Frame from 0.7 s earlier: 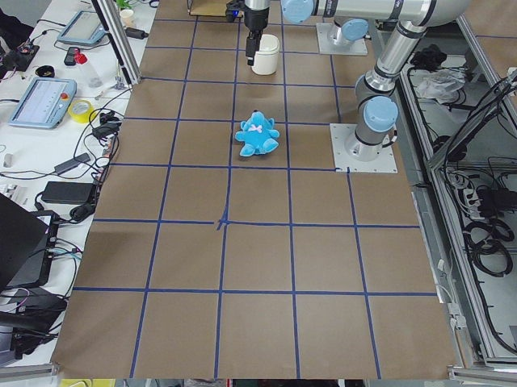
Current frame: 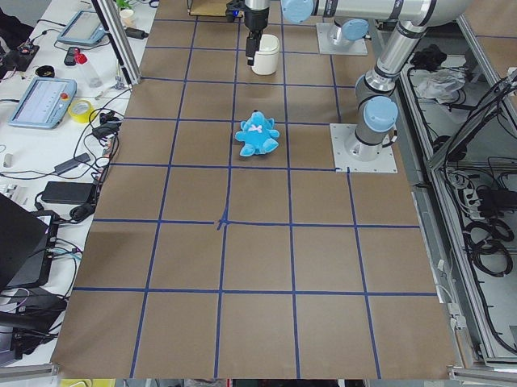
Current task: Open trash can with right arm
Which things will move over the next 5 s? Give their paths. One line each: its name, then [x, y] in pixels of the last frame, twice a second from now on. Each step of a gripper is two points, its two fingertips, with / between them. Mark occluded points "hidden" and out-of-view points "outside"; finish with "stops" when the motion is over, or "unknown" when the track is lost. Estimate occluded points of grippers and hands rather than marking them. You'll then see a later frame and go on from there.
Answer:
right gripper: [262, 23]/[262, 23] [262, 23]/[262, 23] [262, 23]/[262, 23] [262, 23]/[262, 23] [262, 24]/[262, 24] [262, 26]/[262, 25] [262, 28]/[262, 27] [262, 30]/[262, 29] [262, 32]/[262, 31] stops

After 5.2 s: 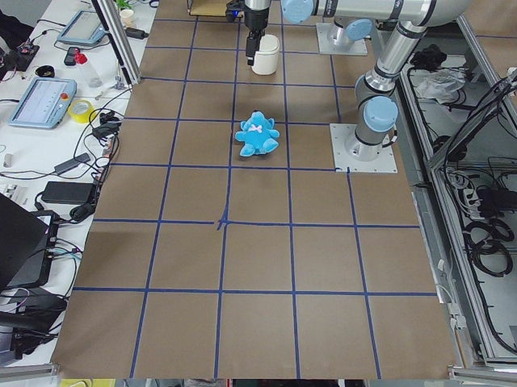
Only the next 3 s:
right gripper: [263, 36]/[263, 35] [263, 37]/[263, 36] [262, 36]/[262, 36] [262, 35]/[262, 34] [262, 34]/[262, 33] [262, 29]/[262, 29] [262, 25]/[262, 24]

